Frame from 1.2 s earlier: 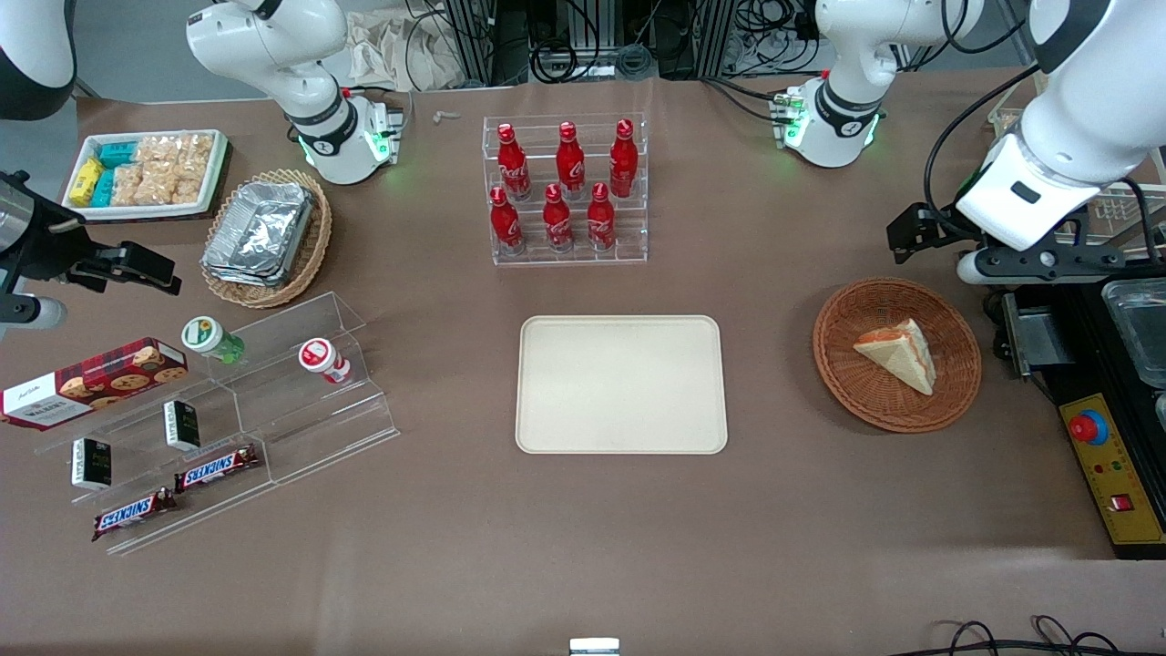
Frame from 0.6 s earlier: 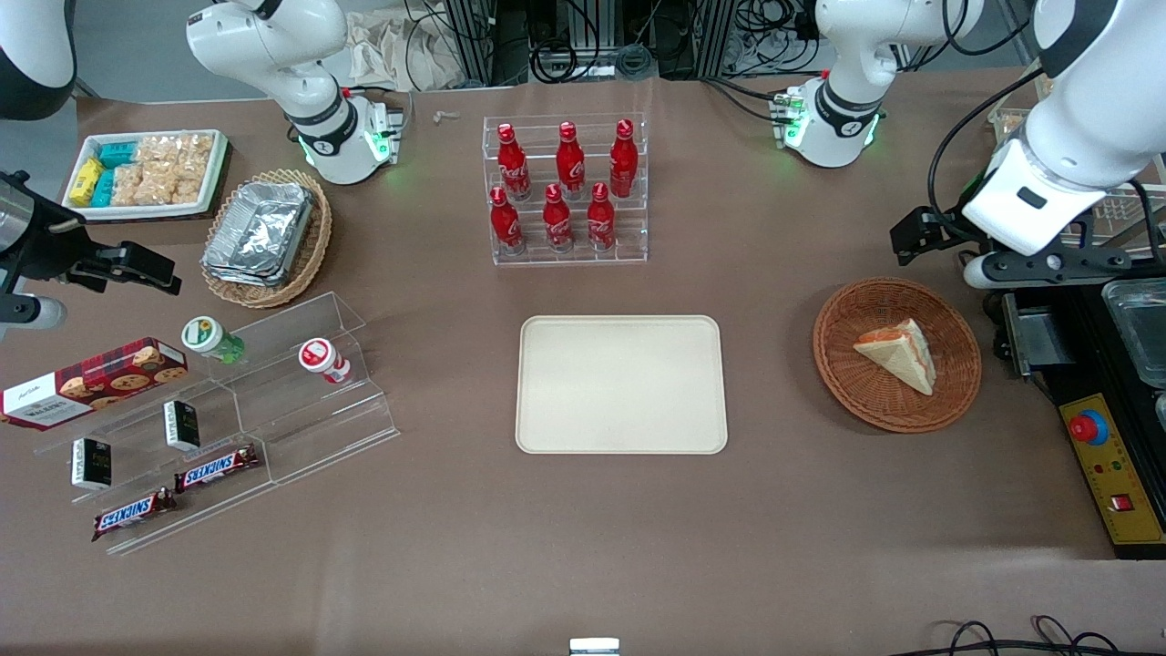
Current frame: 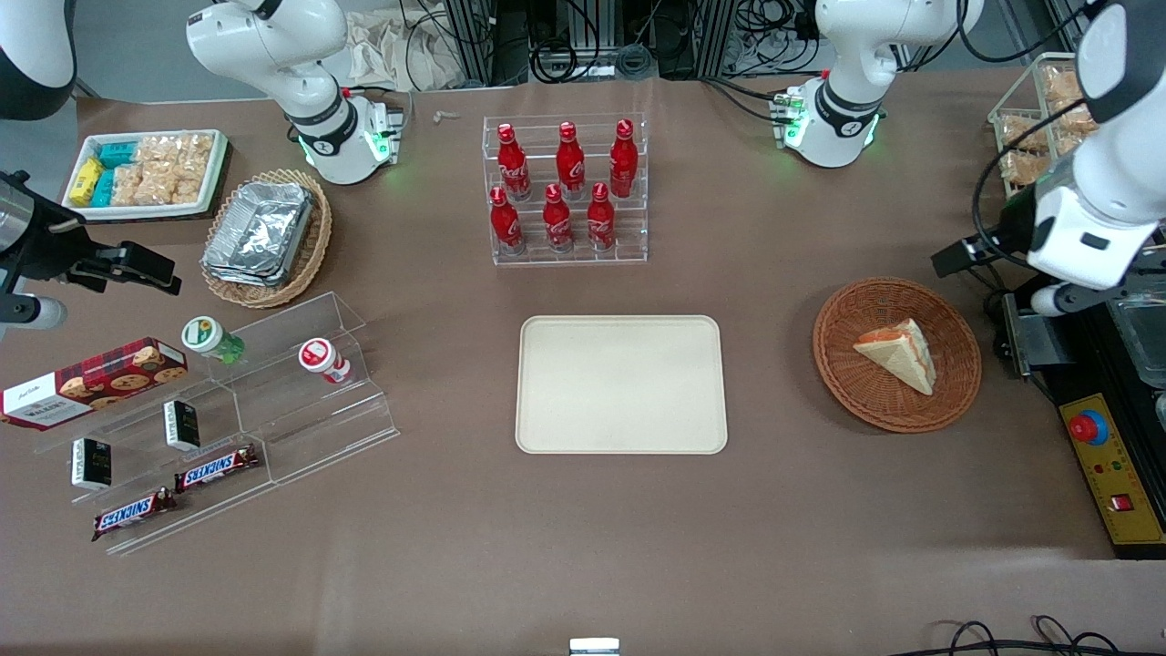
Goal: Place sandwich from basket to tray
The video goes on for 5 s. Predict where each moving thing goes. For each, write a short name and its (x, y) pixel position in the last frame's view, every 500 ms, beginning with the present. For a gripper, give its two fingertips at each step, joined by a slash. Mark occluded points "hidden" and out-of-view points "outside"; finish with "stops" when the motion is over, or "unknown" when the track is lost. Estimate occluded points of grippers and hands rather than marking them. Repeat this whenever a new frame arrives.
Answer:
triangular sandwich: (898, 354) (898, 354) (898, 354) (898, 354) (898, 354) (900, 353) (906, 350) (909, 347) (817, 342) (714, 356) (698, 370)
gripper: (941, 272)/(1005, 248) (937, 307)/(988, 277) (927, 331)/(959, 293) (904, 357)/(930, 316) (895, 356)/(922, 317) (887, 365)/(913, 327) (901, 362)/(911, 344) (911, 347)/(919, 335) (779, 318)/(790, 312) (703, 329)/(714, 327) (691, 359)/(702, 359)

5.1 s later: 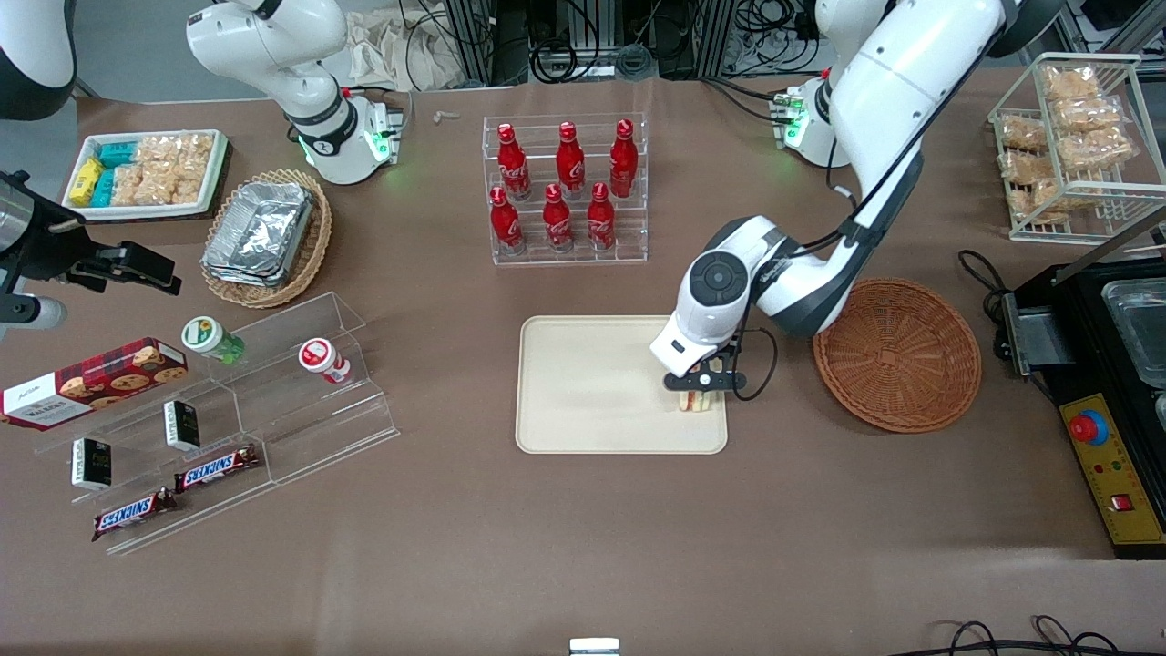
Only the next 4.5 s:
gripper: (690, 360)/(701, 360) (690, 362)/(701, 362) (690, 362)/(701, 362) (690, 361)/(700, 362) (683, 361)/(707, 361) (670, 358)/(718, 358) (670, 364)/(719, 363) (676, 363)/(729, 354) (716, 309)/(776, 304) (814, 302)/(878, 295)

